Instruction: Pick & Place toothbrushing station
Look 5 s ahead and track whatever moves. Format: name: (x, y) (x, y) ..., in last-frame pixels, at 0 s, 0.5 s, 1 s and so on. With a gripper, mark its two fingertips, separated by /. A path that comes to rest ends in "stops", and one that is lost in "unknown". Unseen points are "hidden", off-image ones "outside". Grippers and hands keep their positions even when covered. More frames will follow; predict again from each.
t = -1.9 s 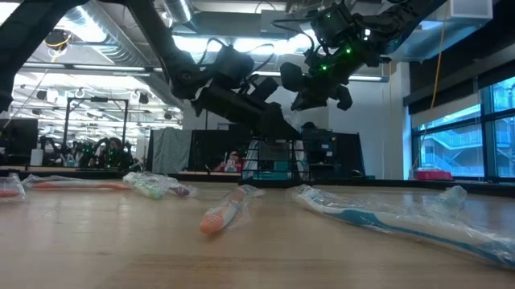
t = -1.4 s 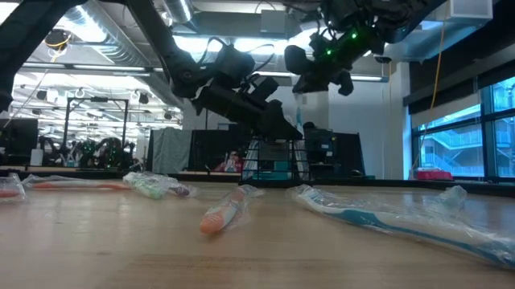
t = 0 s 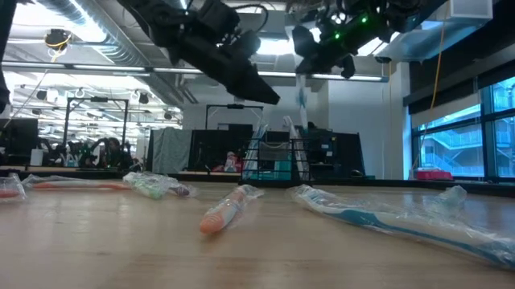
wrapped blue and white toothbrush: (302, 88) (306, 86) (308, 86) (307, 95) (304, 108) (301, 116) (298, 122) (299, 128) (301, 134) stops
robot's left gripper: (277, 102)/(278, 100) (252, 110)/(251, 108) (235, 101)/(236, 98) (235, 100)/(236, 97) (235, 100)/(236, 97) (235, 100)/(236, 97) (235, 101)/(236, 97) (234, 102)/(235, 98) (234, 102)/(235, 98) (234, 102)/(235, 99) (229, 110)/(230, 107)
robot's right gripper: (298, 73)/(299, 73) (302, 77)/(303, 78) (308, 70)/(308, 71) (308, 76)/(309, 76) (304, 95)/(305, 95) (300, 112)/(301, 113) (297, 117)/(298, 118) (296, 125)/(300, 126) (292, 123)/(302, 125) (295, 101)/(308, 106) (309, 82)/(321, 88)

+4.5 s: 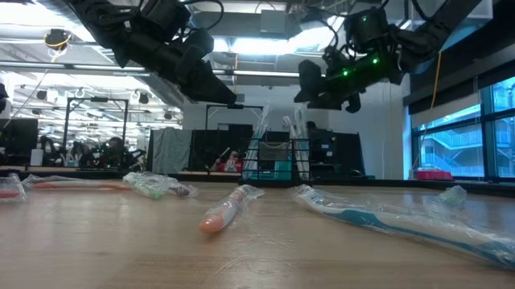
wrapped orange toothbrush: (79, 184) (79, 184) (79, 184) (79, 184) (79, 184) (79, 184) (79, 184) (79, 184) (78, 184) (69, 169) (61, 127)
wrapped green toothbrush: (146, 185) (146, 185) (146, 185) (146, 185) (146, 185) (146, 185) (146, 185) (146, 185) (146, 185) (145, 181) (153, 167)
wrapped purple toothbrush: (167, 185) (167, 185) (167, 185) (167, 185) (167, 185) (167, 185) (167, 185) (167, 185) (167, 185) (165, 181) (179, 168)
robot's left gripper: (234, 102)/(235, 99) (229, 110)/(230, 107) (205, 112)/(206, 106) (157, 132)/(158, 124) (115, 140)/(118, 131) (124, 158)/(136, 154) (99, 168)/(103, 167) (101, 184)/(101, 187) (103, 188)/(102, 190) (94, 175)/(94, 175) (88, 140)/(88, 138)
robot's right gripper: (295, 101)/(308, 106) (309, 82)/(321, 88) (328, 85)/(338, 87) (326, 80)/(336, 81) (322, 68)/(332, 69) (321, 64)/(331, 66) (321, 66)/(331, 68) stops

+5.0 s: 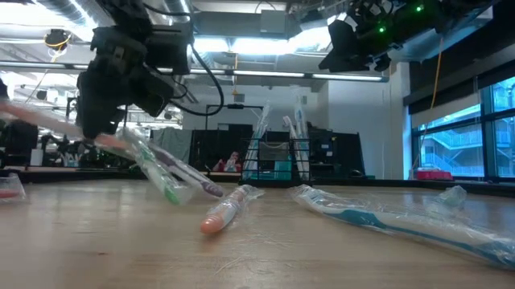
wrapped orange toothbrush: (61, 127) (67, 97) (80, 77) (113, 72) (179, 83) (216, 85) (247, 82) (259, 80) (256, 96) (254, 112) (253, 124)
wrapped green toothbrush: (153, 167) (159, 154) (178, 158) (185, 198) stops
wrapped purple toothbrush: (179, 168) (188, 157) (196, 144) (207, 143) (192, 183) stops
robot's left gripper: (88, 140)/(88, 138) (100, 116)/(101, 113) (107, 91)/(108, 88) (127, 79)/(128, 75) (182, 85)/(181, 82) (224, 94)/(224, 92) (249, 82)/(249, 81) (262, 76)/(263, 75) (255, 94)/(256, 94) (256, 106)/(257, 106) (257, 120)/(257, 119)

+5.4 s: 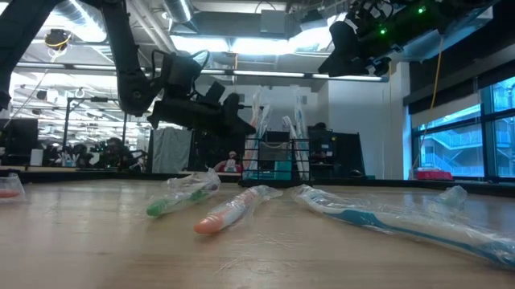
robot's left gripper: (254, 132)/(255, 132) (254, 135)/(257, 133) (254, 135)/(261, 131) (254, 126)/(262, 121) (249, 137)/(256, 133) (248, 138)/(257, 133) (240, 127)/(250, 122) (229, 105)/(240, 100) (233, 96)/(244, 88) (239, 120)/(250, 113) (244, 120)/(255, 114)

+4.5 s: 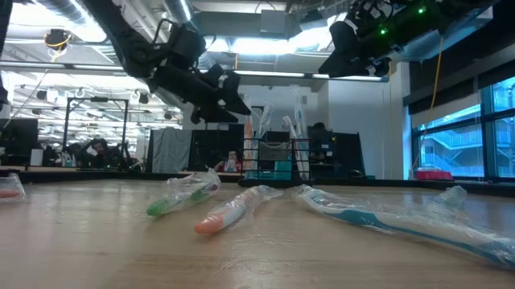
robot's left gripper: (239, 120)/(250, 113) (244, 120)/(255, 114) (251, 117)/(254, 115) (257, 116)/(258, 116) (257, 126)/(259, 125) (256, 126)/(262, 124) (255, 127)/(265, 122) (257, 125)/(266, 120) (254, 122)/(264, 117) (240, 104)/(250, 98) (221, 101)/(229, 92)

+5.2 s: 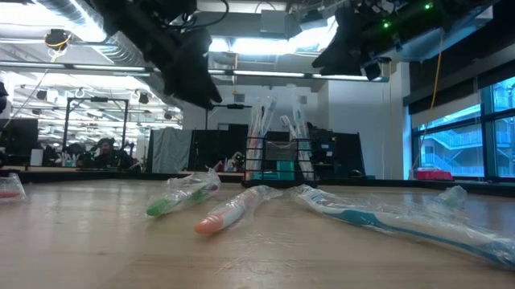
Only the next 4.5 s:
robot's left gripper: (212, 108)/(220, 102) (203, 119)/(209, 116) (215, 107)/(220, 104) stops
robot's right gripper: (313, 66)/(320, 74) (313, 34)/(316, 45) outside/(329, 12) (374, 19)/(379, 30) (410, 69)/(419, 75) (430, 113)/(460, 118) (446, 161)/(488, 164) (435, 174)/(477, 180) (435, 202)/(480, 210) (427, 203)/(456, 208)

